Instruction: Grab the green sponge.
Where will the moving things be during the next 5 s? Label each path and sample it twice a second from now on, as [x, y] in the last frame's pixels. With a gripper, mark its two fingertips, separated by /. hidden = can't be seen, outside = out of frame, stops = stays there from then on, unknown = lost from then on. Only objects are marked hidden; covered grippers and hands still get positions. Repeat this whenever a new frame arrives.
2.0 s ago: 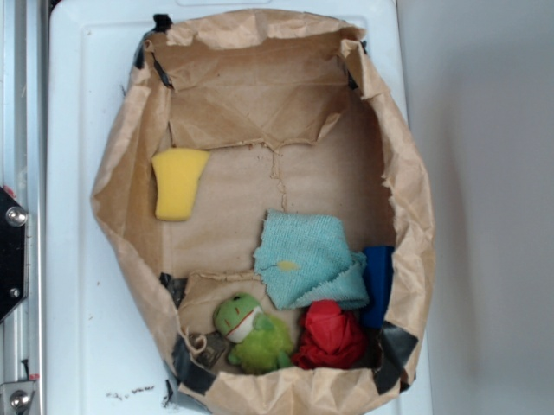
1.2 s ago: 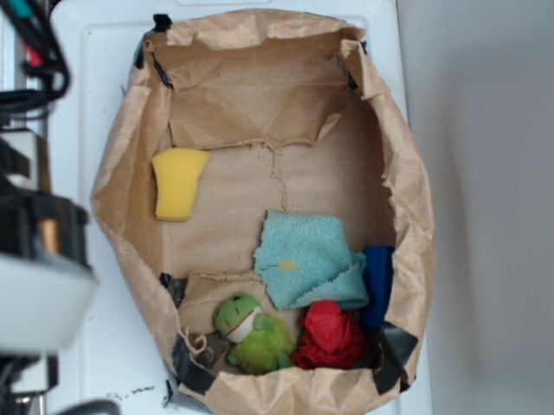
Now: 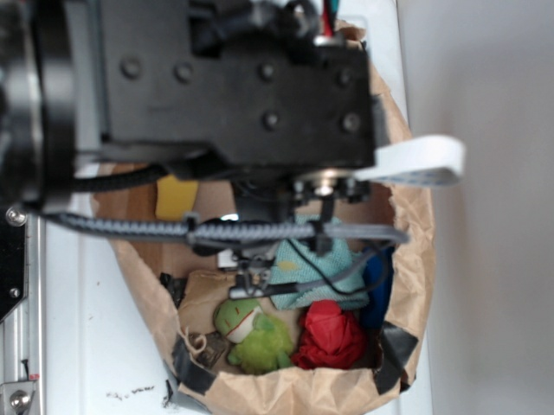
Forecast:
robot's right gripper: [255, 129]/[260, 223] [220, 132]/[220, 218] [235, 138]/[234, 222] [234, 137]/[234, 222] [244, 145]/[242, 227] [230, 154]/[226, 232] [226, 158]/[218, 232] [223, 160]/[214, 233] [219, 162]/[209, 234] [226, 166]/[212, 238] [231, 161]/[219, 237]

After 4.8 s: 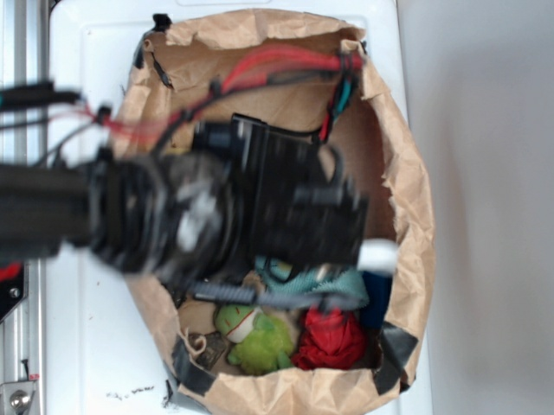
yellow sponge: [178, 182] [178, 182] [178, 182] [178, 182] [178, 182] [178, 182] [171, 182] [167, 182] [176, 184] stops
robot's right gripper: [228, 164]/[213, 238] [227, 162]/[218, 237] [223, 162]/[212, 236] [228, 153]/[218, 227] [238, 135]/[231, 209] [237, 128]/[229, 201] [199, 137]/[186, 209] [188, 141]/[173, 214] [188, 155]/[172, 225] [186, 163]/[173, 223] [186, 171]/[176, 216]

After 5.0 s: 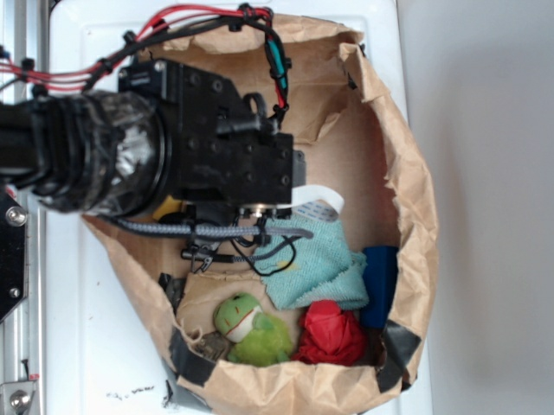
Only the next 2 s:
yellow sponge: [175, 188] [147, 194] [123, 201] [134, 216] [160, 233]
robot's right gripper: [186, 171]/[176, 216] [186, 176]/[179, 209] [179, 180]/[174, 206] [194, 193]/[190, 220] [223, 219]/[221, 248]

